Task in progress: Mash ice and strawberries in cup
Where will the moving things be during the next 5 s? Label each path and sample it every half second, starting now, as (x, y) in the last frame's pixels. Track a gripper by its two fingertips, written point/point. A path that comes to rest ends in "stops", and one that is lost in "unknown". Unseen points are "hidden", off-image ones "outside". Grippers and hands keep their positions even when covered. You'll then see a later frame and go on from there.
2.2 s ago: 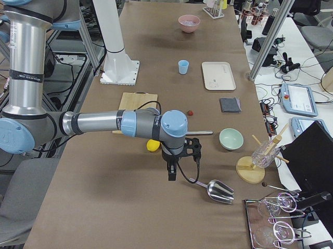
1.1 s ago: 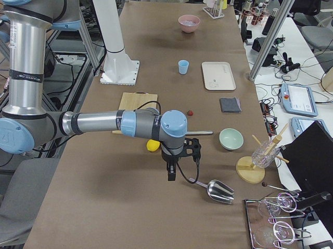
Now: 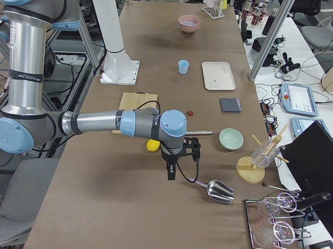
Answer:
robot's left gripper: outside outside outside outside outside outside outside outside/(191, 3) (192, 9)/(191, 12) (193, 14)/(193, 17) (193, 17)/(192, 21)

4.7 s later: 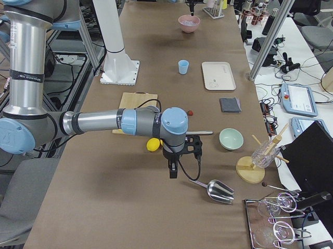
clear ice cube: (190, 23) (190, 23) (190, 23) (190, 23) (190, 23) (190, 23) (191, 21) (194, 16) (196, 17) (198, 22) (193, 35)
robot's left gripper: (193, 15)/(193, 19) (193, 19)/(192, 22) (192, 21)/(191, 24) (191, 22)/(190, 26) (191, 24)/(190, 27) (191, 26)/(191, 27) (191, 25)/(191, 26) (194, 18)/(194, 19) (199, 14)/(198, 15) (197, 27)/(198, 28) (191, 42)/(192, 43)

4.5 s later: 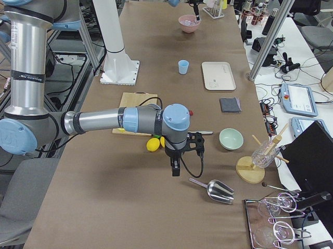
clear ice cube: (198, 21) (193, 34) (188, 47) (185, 55) (183, 58) hidden hidden hidden hidden hidden hidden
robot's left gripper: (198, 26)/(198, 27) (192, 41)/(192, 43) (189, 50)/(189, 52) (185, 58)/(185, 59) (183, 60)/(183, 62) (182, 59)/(182, 62) (186, 53)/(185, 57) (193, 38)/(192, 42) (198, 20)/(196, 24) (194, 9)/(192, 14) (192, 12)/(191, 17)

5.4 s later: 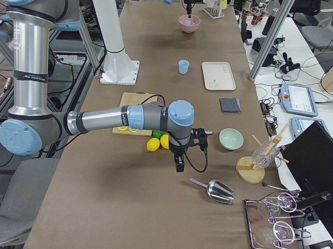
clear ice cube: (187, 22) (187, 22) (187, 22) (187, 22) (187, 22) (187, 22) (187, 22) (187, 22) (187, 22) (190, 18) (194, 14)
robot's left gripper: (191, 16)/(190, 20) (189, 18)/(188, 22) (189, 20)/(188, 24) (188, 21)/(187, 25) (188, 21)/(187, 25) (187, 21)/(186, 25) (187, 22)/(187, 24) (187, 22)/(187, 25) (187, 23)/(186, 25) (188, 21)/(188, 22) (194, 13)/(194, 14)
robot's right gripper: (176, 151)/(179, 169) (177, 150)/(180, 169) (178, 150)/(181, 168) (179, 149)/(183, 167) (181, 149)/(184, 167) (180, 149)/(184, 167) (181, 149)/(184, 167) (180, 149)/(184, 167) (181, 149)/(184, 167) (181, 149)/(184, 166) (183, 146)/(187, 164)

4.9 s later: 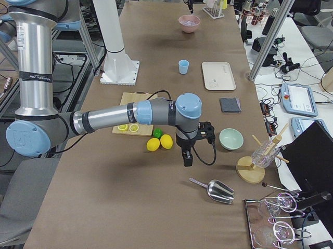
clear ice cube: (192, 13) (200, 15) (198, 32) (191, 48) hidden hidden hidden hidden hidden hidden hidden
robot's left gripper: (192, 15)/(192, 16) (200, 16)/(200, 17) (198, 34)/(198, 34) (189, 52)/(189, 52) (186, 58)/(185, 59) (184, 61)/(184, 62) (187, 58)/(187, 60) (198, 43)/(199, 45) (207, 27)/(208, 30) (214, 11)/(215, 15) (215, 3)/(216, 7)
robot's right gripper: (182, 147)/(186, 165) (183, 146)/(187, 163) (182, 146)/(186, 164) (182, 146)/(186, 164) (182, 146)/(186, 164) (182, 147)/(186, 164) (186, 144)/(191, 161) (199, 131)/(208, 145) (202, 120)/(212, 132) (196, 107)/(205, 118) (193, 106)/(200, 116)

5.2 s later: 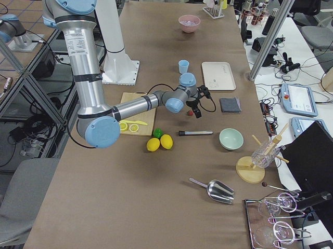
red strawberry: (190, 113) (190, 113) (190, 113) (191, 112) (197, 105) (198, 90) (198, 73) (189, 63) (185, 62) (182, 62) hidden
robot's right gripper: (192, 107)/(199, 117) (189, 108)/(194, 118) (186, 108)/(191, 117) (189, 111)/(191, 115) (194, 107)/(196, 111) (201, 80)/(202, 84) (195, 63)/(196, 66) (186, 61)/(188, 65) (181, 60)/(182, 64) stops

